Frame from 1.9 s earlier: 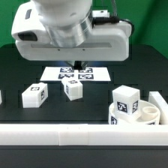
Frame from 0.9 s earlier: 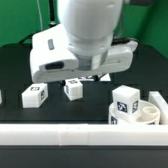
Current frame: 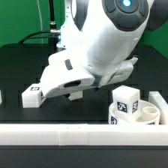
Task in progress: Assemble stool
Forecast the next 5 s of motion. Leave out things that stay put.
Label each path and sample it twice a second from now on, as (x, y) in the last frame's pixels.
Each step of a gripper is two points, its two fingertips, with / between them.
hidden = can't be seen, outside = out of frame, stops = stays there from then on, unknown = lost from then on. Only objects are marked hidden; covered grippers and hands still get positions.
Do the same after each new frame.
white tagged stool leg: (72, 88) (72, 88) (74, 88) (76, 88) (84, 76) (88, 71) (102, 69) (116, 67) (123, 66) (134, 64) (135, 71)
white tagged stool leg: (127, 104) (127, 104) (129, 105) (133, 106) stops
gripper: (68, 95)/(92, 89) (65, 96)/(89, 91) (64, 95)/(88, 89) (69, 93)/(81, 90) (74, 87)/(87, 85) (82, 75)/(95, 72) (88, 73)/(102, 71) (103, 69)/(120, 67) (114, 63)/(131, 61) (128, 60)/(146, 58) (124, 67)/(142, 64)

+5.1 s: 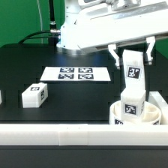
white tagged stool leg: (134, 73) (153, 71) (152, 77) (150, 83) (150, 85) (150, 86) (151, 86) (153, 87) (153, 90) (152, 91) (150, 91)
gripper: (125, 68)/(143, 65) (142, 66)/(160, 62) (142, 71)/(160, 68) (141, 78)/(158, 75) (139, 80)/(157, 77) (141, 81)/(158, 78) (142, 81)/(160, 78) (143, 82)/(161, 79) (143, 85)/(160, 82) (144, 85)/(161, 83) (142, 86)/(159, 84)

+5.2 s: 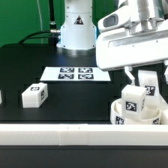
gripper: (141, 87)/(159, 84) (133, 85)/(166, 81) (130, 68)/(165, 62) (131, 67)/(166, 60) (133, 66)/(165, 60) (134, 64)/(166, 59) (136, 67)/(160, 58) (145, 71)/(157, 61) (149, 72)/(154, 62) (150, 86)/(155, 74) (149, 86)/(153, 78)

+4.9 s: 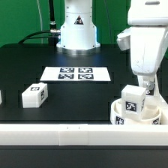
white tagged stool leg: (149, 91) (149, 91) (150, 91) (152, 91) (153, 91) (153, 91) (154, 92) (156, 93) stops
white tagged stool leg: (133, 103) (132, 103) (131, 103) (132, 103) (131, 103) (130, 102) stops
gripper: (149, 87)/(153, 77) (149, 85)/(153, 79) (145, 85)/(156, 80) (144, 85)/(159, 81) (144, 84)/(161, 83) (145, 83)/(162, 84) (147, 82)/(161, 86) (150, 81)/(162, 87) (145, 69)/outside (142, 71)/outside (144, 71)/outside

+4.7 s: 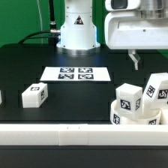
white tagged stool leg: (157, 93) (157, 93) (157, 93) (157, 93) (157, 93) (157, 93) (156, 93) (156, 93) (154, 93) (153, 95) (153, 95)
white tagged stool leg: (129, 102) (129, 102) (129, 102) (129, 102) (129, 102) (129, 102) (129, 102) (129, 102) (126, 102) (124, 101) (123, 101)
round white stool seat: (136, 114) (136, 114) (136, 114) (136, 114) (136, 114) (136, 114) (136, 114) (136, 114) (133, 114) stops
gripper: (143, 70)/outside (144, 72)/outside (149, 75)/outside (153, 78)/(166, 67) (158, 82)/(157, 70) (163, 87)/(149, 75) (164, 87)/(147, 76) (159, 85)/(150, 79) (150, 85)/(149, 79) (146, 85)/(151, 80) (145, 86)/(155, 81)

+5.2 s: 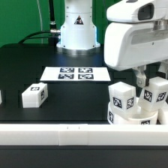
white tagged stool leg: (154, 96) (155, 96) (154, 97) (153, 96) (151, 96) (150, 96) (148, 96) stops
gripper: (146, 85)/(158, 82) (145, 85)/(162, 83) (145, 84)/(163, 84) (147, 84)/(164, 86) (149, 83)/(163, 86) (155, 82)/(163, 87) (158, 82)/(162, 87) (154, 73)/outside (151, 74)/outside (143, 75)/outside (141, 75)/outside

